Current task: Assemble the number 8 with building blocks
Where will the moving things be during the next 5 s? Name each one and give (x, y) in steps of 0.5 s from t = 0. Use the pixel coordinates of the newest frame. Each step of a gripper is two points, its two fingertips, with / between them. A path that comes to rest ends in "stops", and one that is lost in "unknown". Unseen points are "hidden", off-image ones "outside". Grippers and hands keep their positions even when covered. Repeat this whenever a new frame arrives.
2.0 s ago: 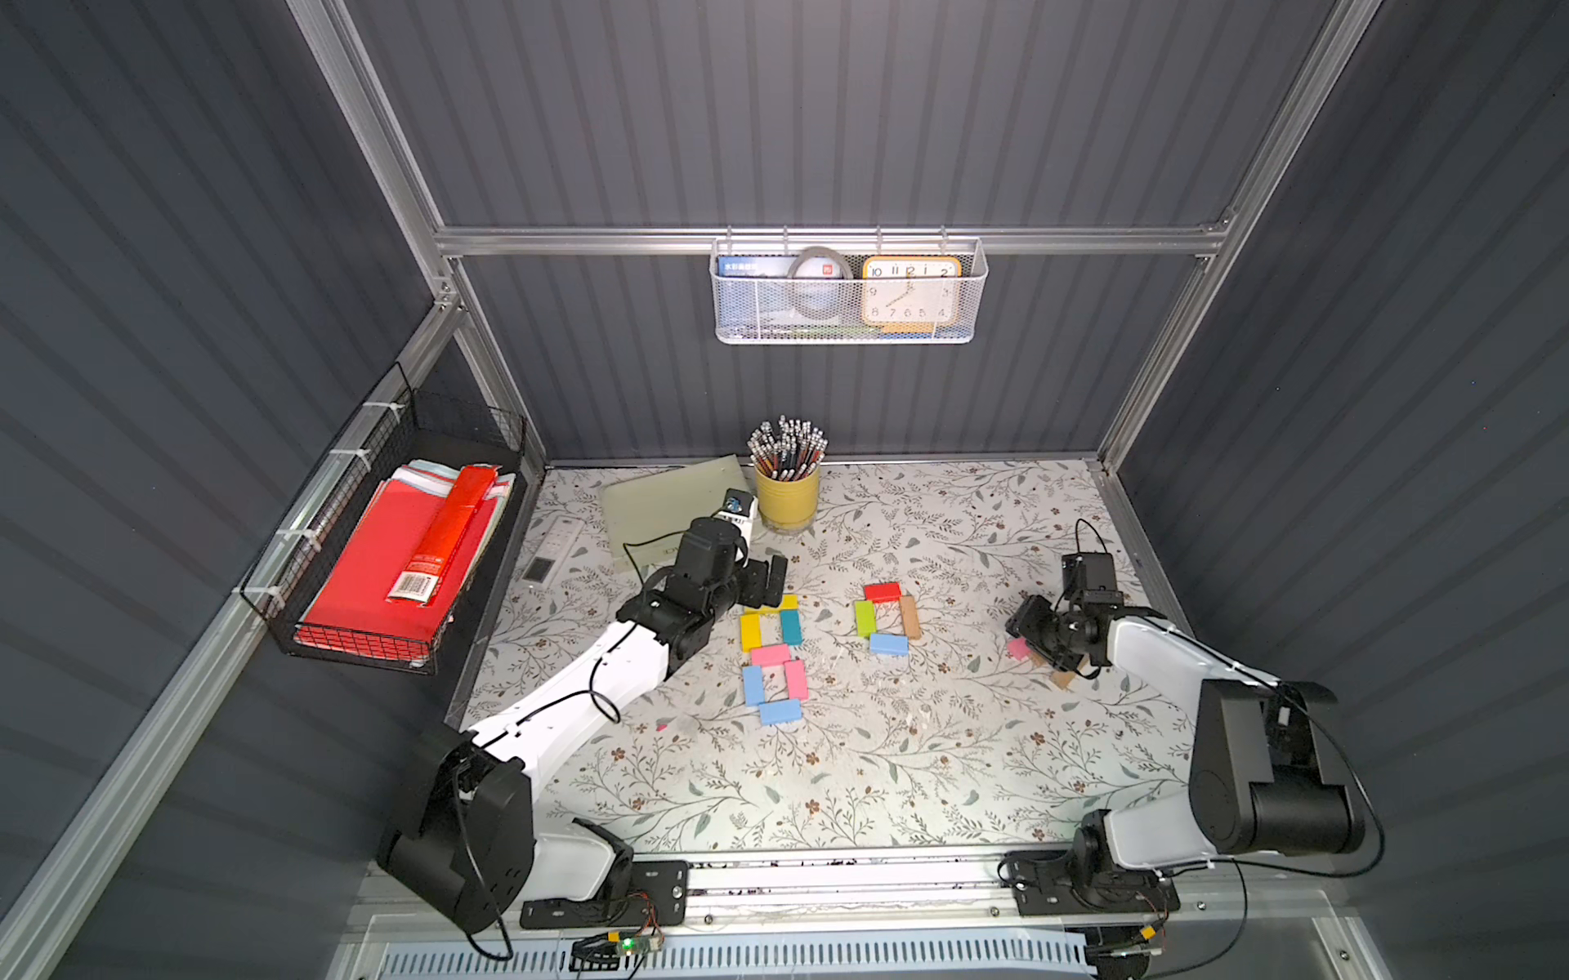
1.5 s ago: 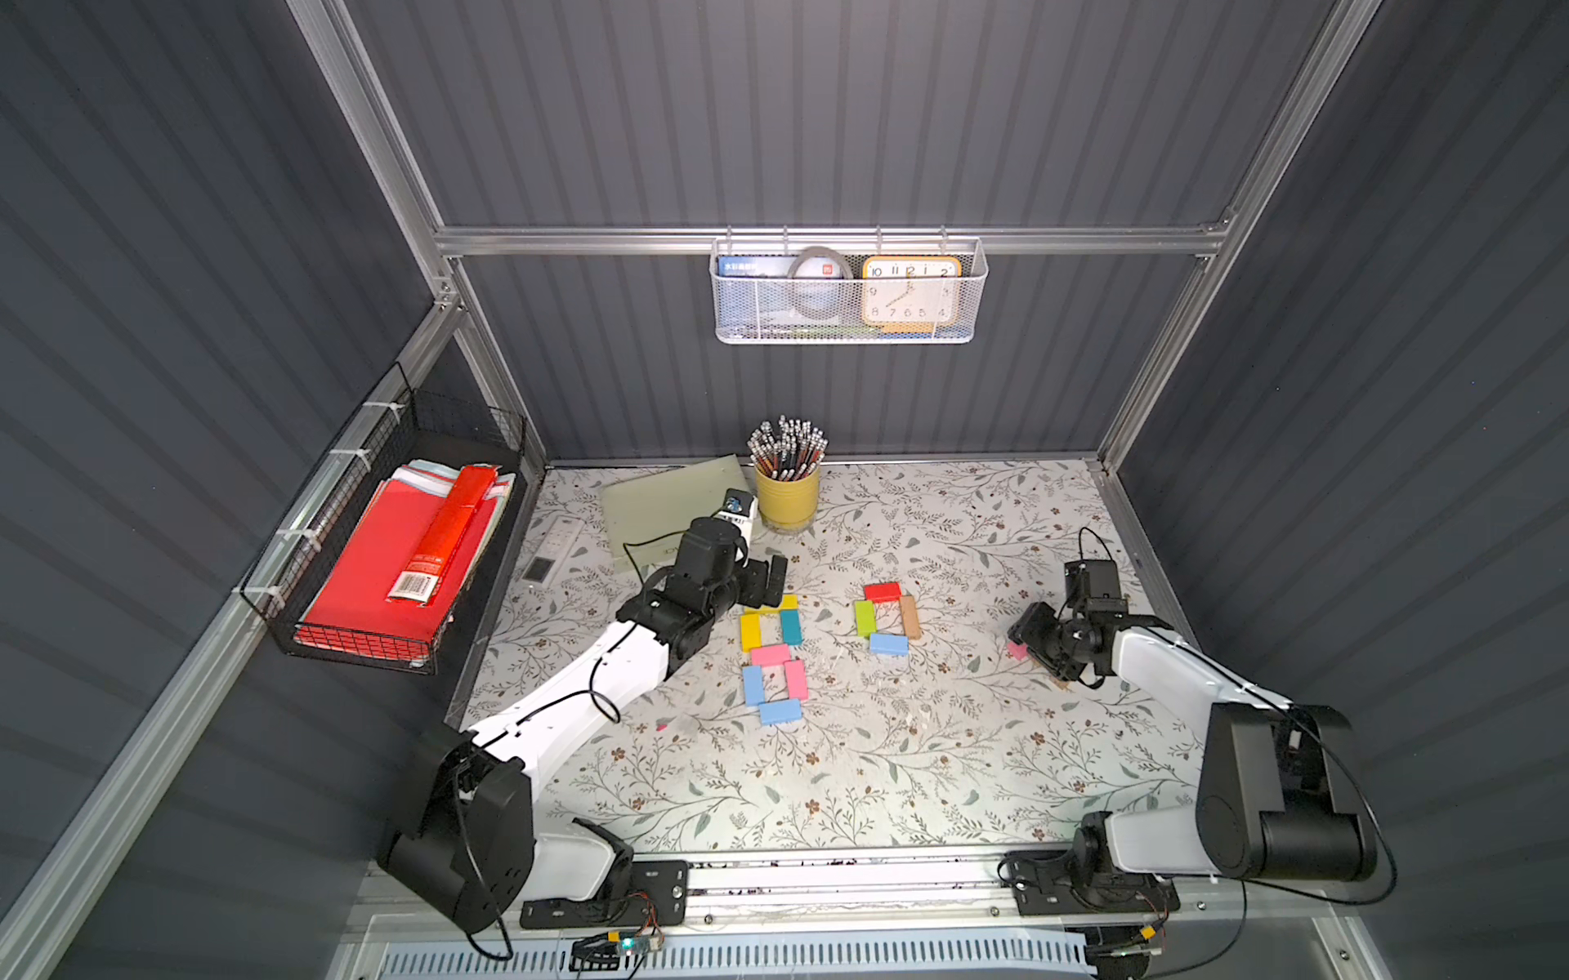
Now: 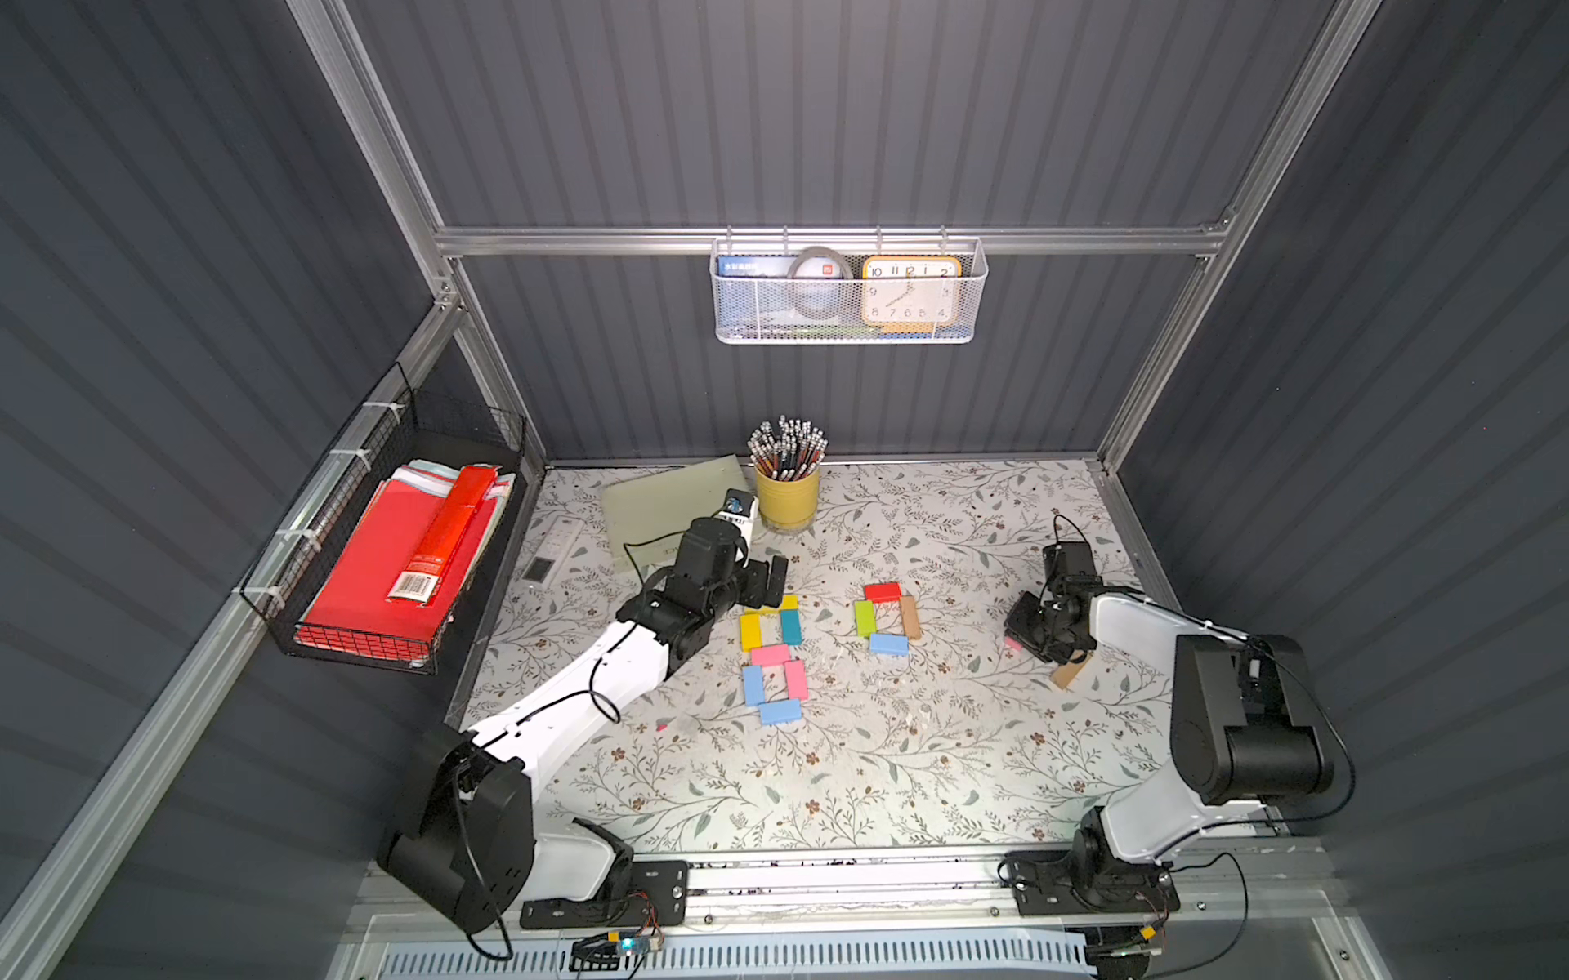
pink block: (1020, 642) hidden hidden hidden hidden hidden hidden hidden hidden (870, 671) (870, 671)
robot's left gripper: (723, 545)/(783, 560) (723, 545)/(783, 560) (723, 545)/(783, 560) (723, 545)/(783, 560) (723, 545)/(783, 560) (723, 545)/(783, 560) (723, 545)/(783, 560) (723, 545)/(783, 560) (723, 545)/(783, 560) (723, 545)/(783, 560) (761, 550)/(816, 575)
robot's right gripper: (1008, 633)/(1022, 643) (991, 637)/(1007, 645) (926, 636)/(942, 640) (859, 677)/(876, 678) (857, 688)/(874, 689) (859, 691)/(875, 692) (861, 684)/(877, 685) (862, 681)/(879, 682) (859, 679)/(883, 681) (866, 634)/(900, 639) (996, 610)/(1038, 635)

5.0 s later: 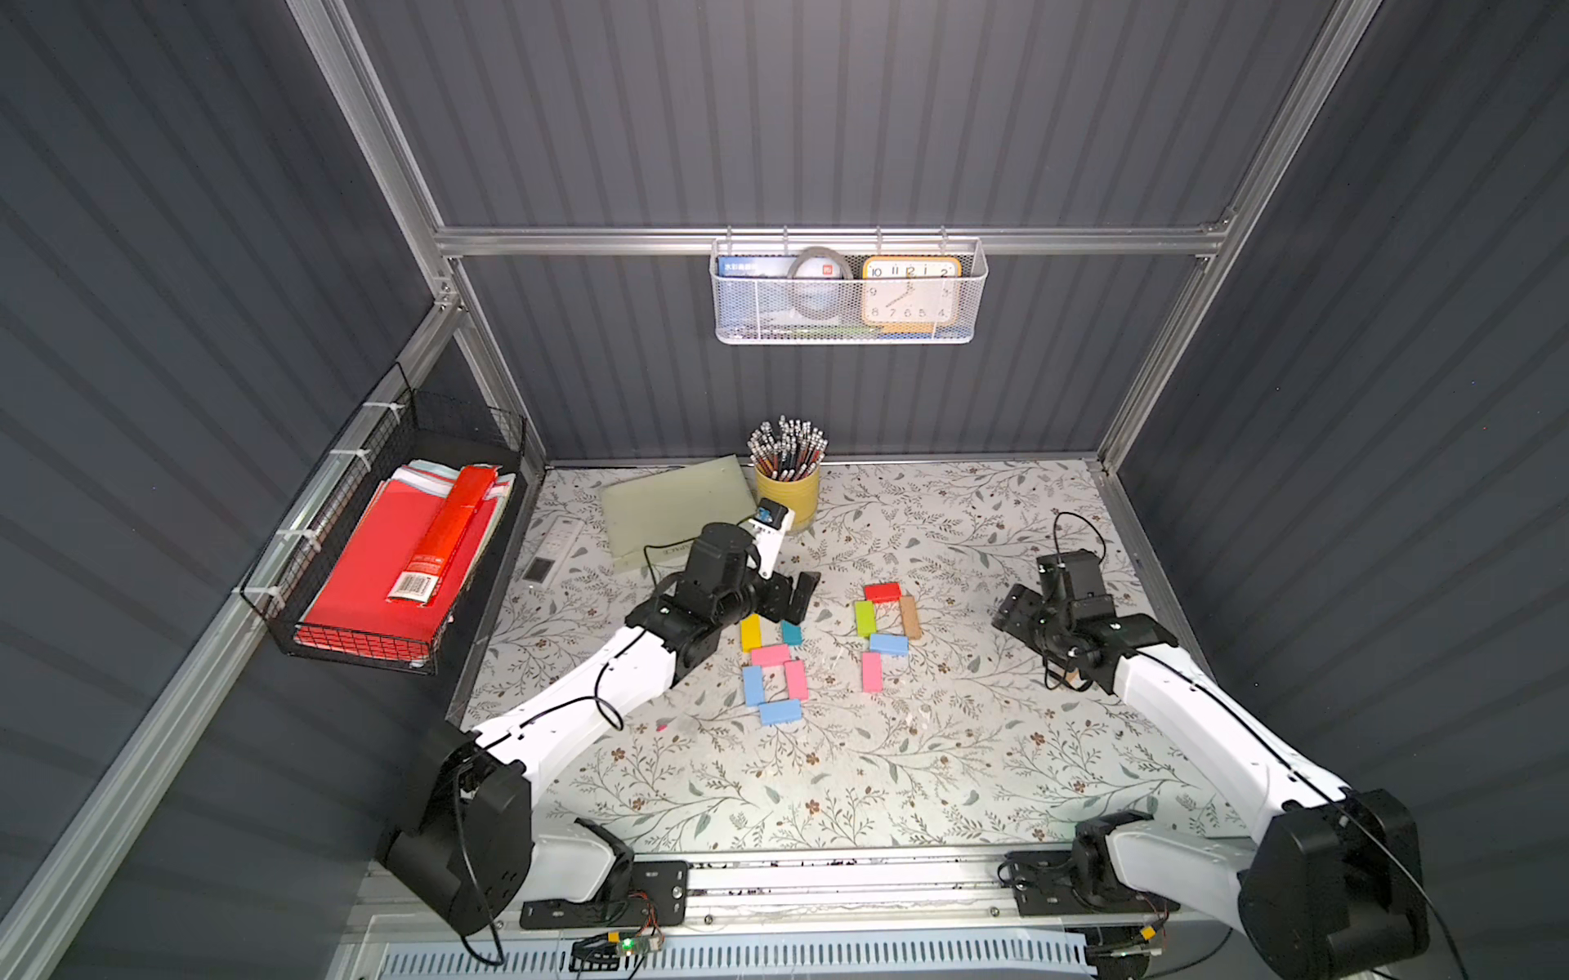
tan wooden block: hidden (1052, 647) (1052, 647) (1054, 643) (1054, 642) (1054, 641) (1052, 635) hidden hidden hidden (959, 662)
robot's left gripper: (767, 552)/(820, 578) (815, 566)/(865, 601) stops
robot's right gripper: (1002, 609)/(1044, 635) (1040, 630)/(1077, 658) (1038, 630)/(1072, 657) (1037, 618)/(1065, 643) (1037, 618)/(1064, 642) (1039, 623)/(1064, 645) (1043, 623)/(1061, 639) (1047, 626)/(1068, 640) (1048, 634)/(1055, 639) (959, 637)/(966, 640) (949, 672)/(959, 677)

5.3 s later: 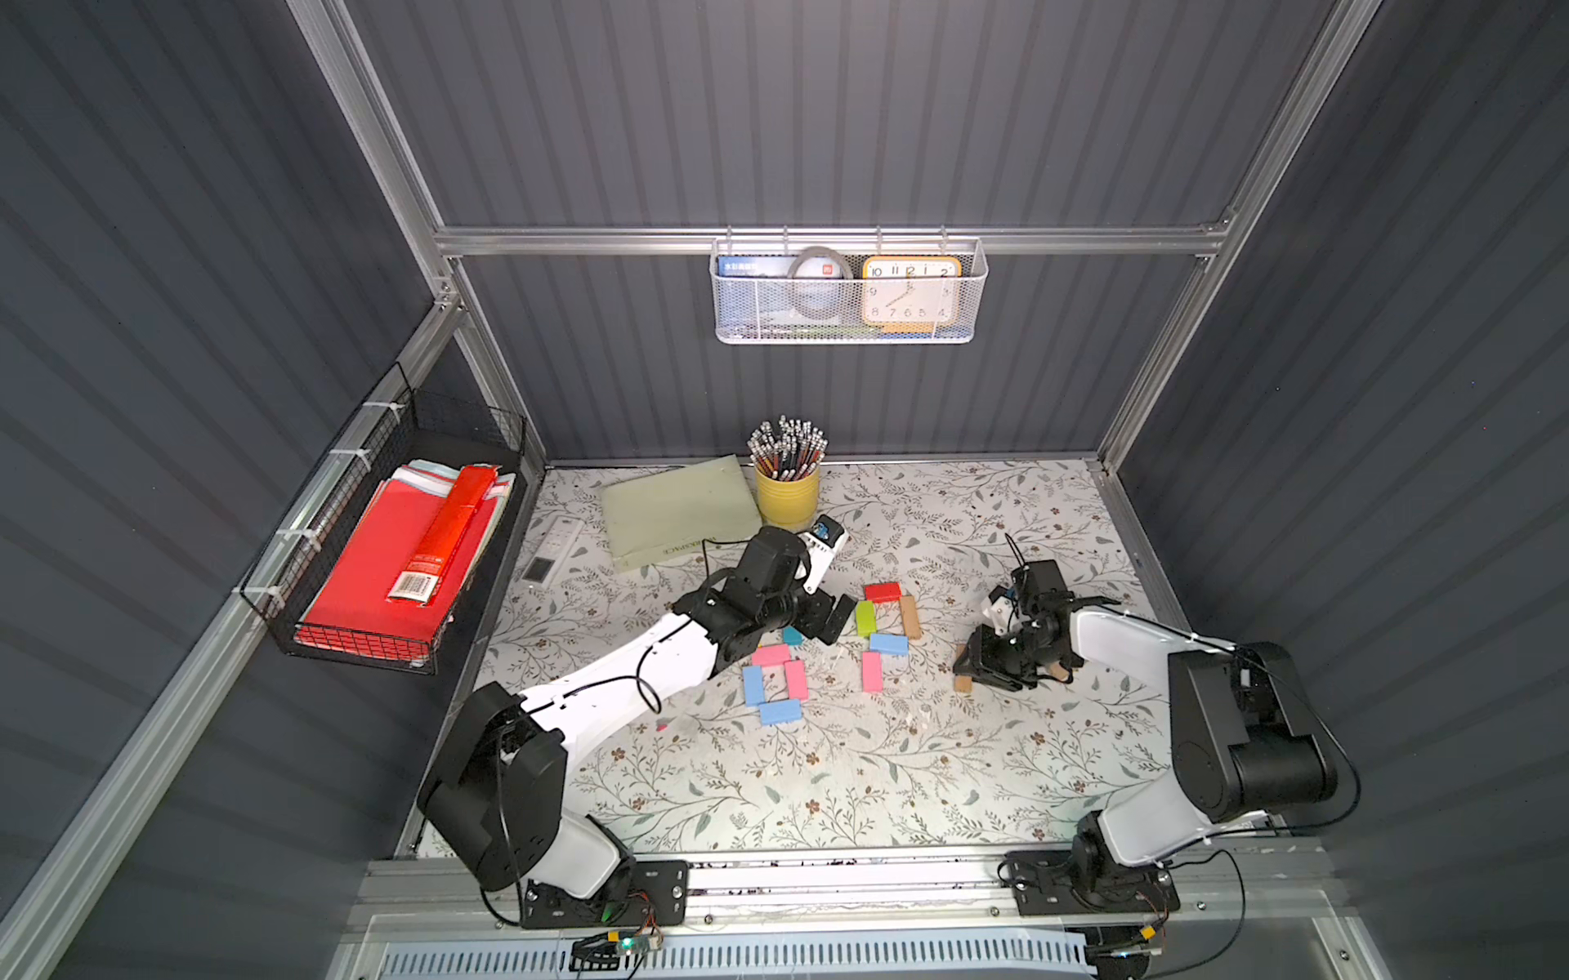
tan wooden block: (964, 671) (964, 671) (964, 671) (955, 672) (932, 674) (914, 676) stops
robot's right gripper: (955, 670)/(973, 678) (961, 641)/(993, 652) (948, 657)/(982, 667) (951, 668)/(971, 674) (933, 675)/(947, 677) (904, 677)/(919, 677) (905, 677)/(919, 677) (905, 676)/(920, 676) (896, 655)/(925, 656) (959, 601)/(1000, 615) (1052, 637)/(1095, 666)

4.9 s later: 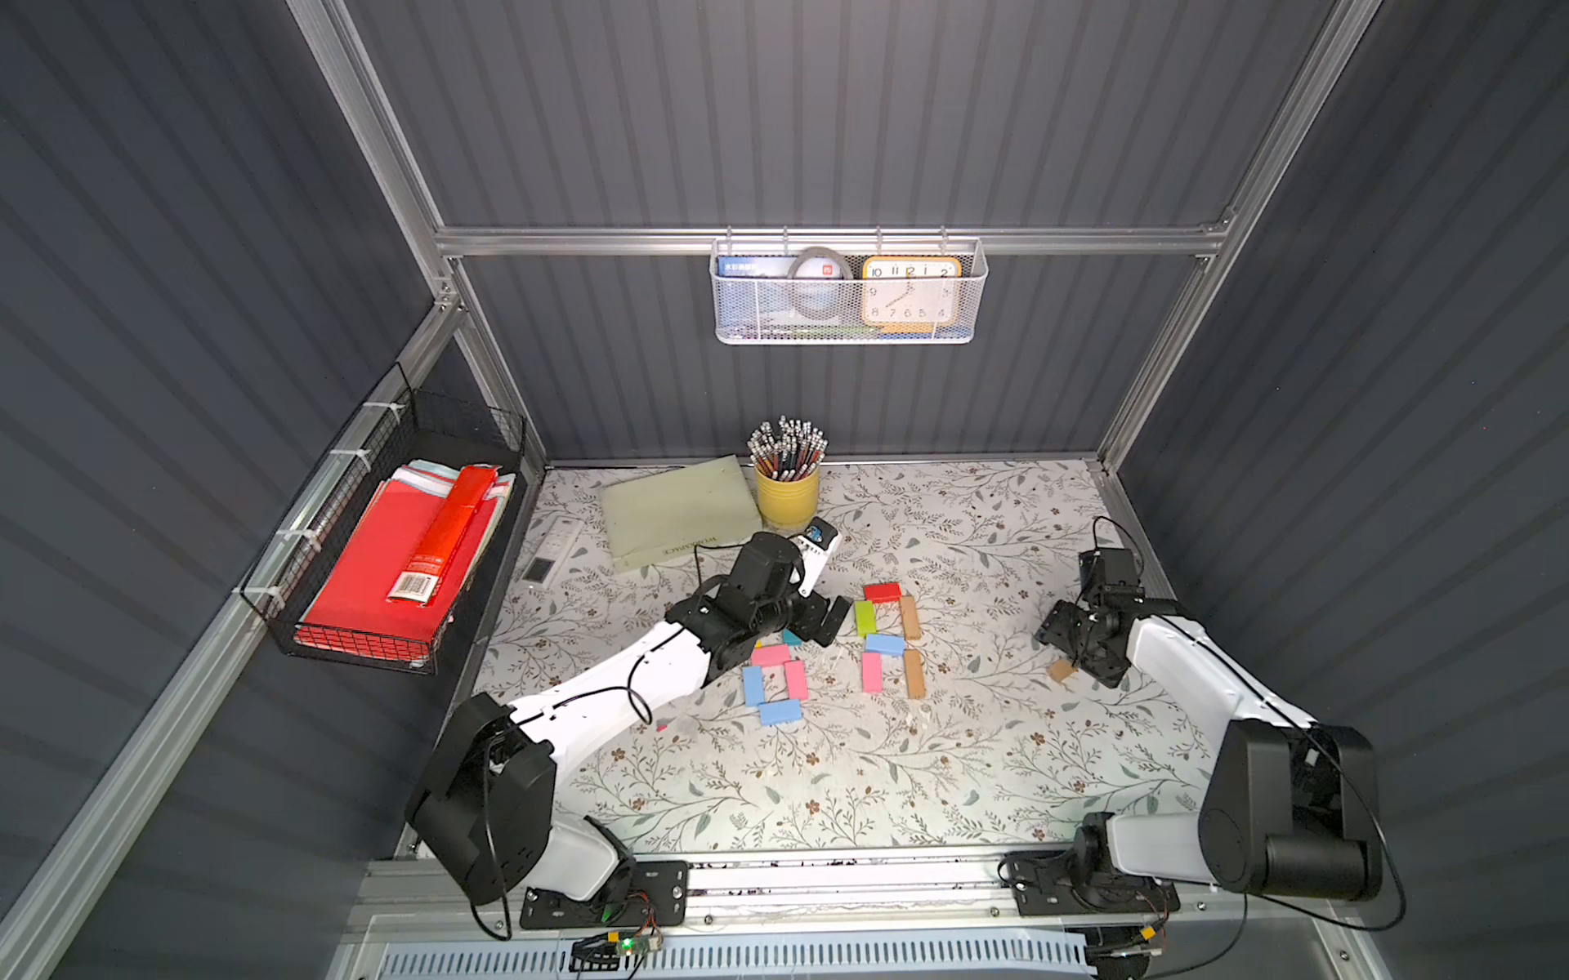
tan wooden block: (1069, 664) (1069, 664) (1069, 664) (1069, 664) (1069, 664) (1070, 666) (1069, 666) (1048, 644) (984, 610) (928, 648) (895, 671)
robot's left gripper: (800, 568)/(851, 603) (803, 567)/(854, 603) (803, 567)/(854, 603) (803, 567)/(854, 603) (803, 567)/(854, 603) (803, 567)/(854, 603) (803, 567)/(854, 603) (803, 567)/(854, 603) (800, 568)/(851, 604) (785, 563)/(840, 594) (768, 560)/(826, 587)
robot's right gripper: (1048, 635)/(1092, 664) (1060, 642)/(1094, 666) (1056, 649)/(1084, 669) (1056, 650)/(1083, 669) (1056, 653)/(1083, 671) (1056, 656)/(1081, 673) (1063, 660)/(1077, 670) (1045, 630)/(1058, 639) (959, 594)/(972, 595) (900, 644)/(908, 632) (894, 708)/(895, 691)

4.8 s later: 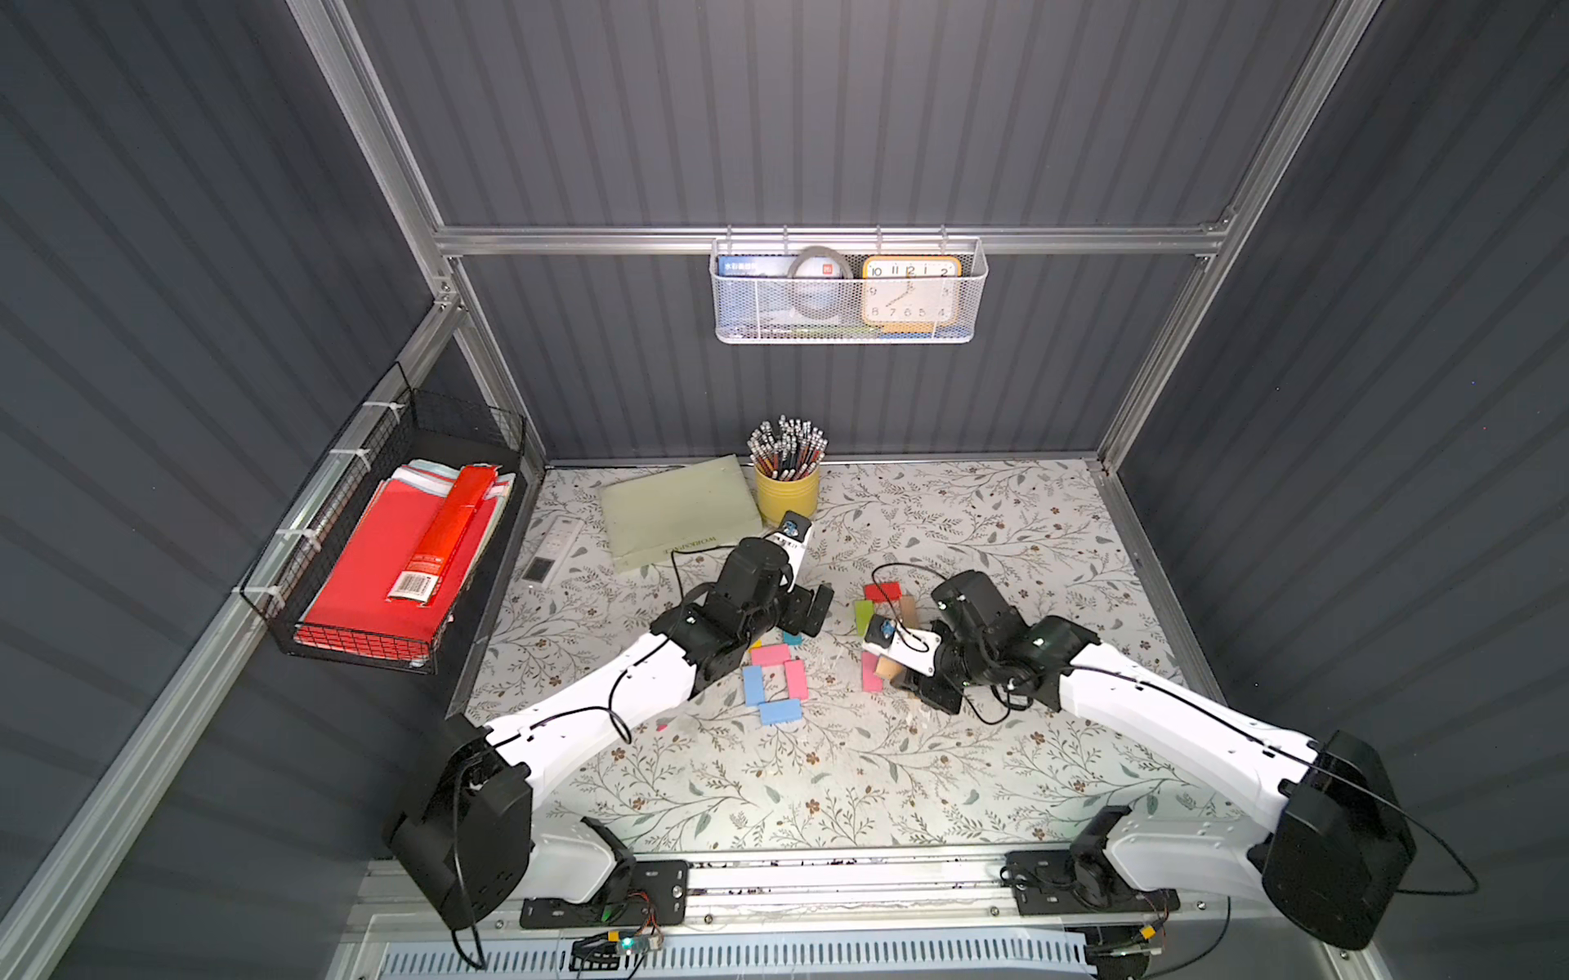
tan wooden block: (895, 671) hidden hidden hidden hidden hidden (895, 706) stops
robot's right gripper: (894, 684)/(898, 668) (896, 727)/(895, 710) (893, 726)/(890, 709) (890, 721)/(888, 705) (893, 718)/(891, 701) (896, 721)/(893, 694) (875, 669)/(891, 614) (890, 650)/(932, 606) (861, 637)/(908, 602) (861, 646)/(905, 610) (860, 650)/(904, 613)

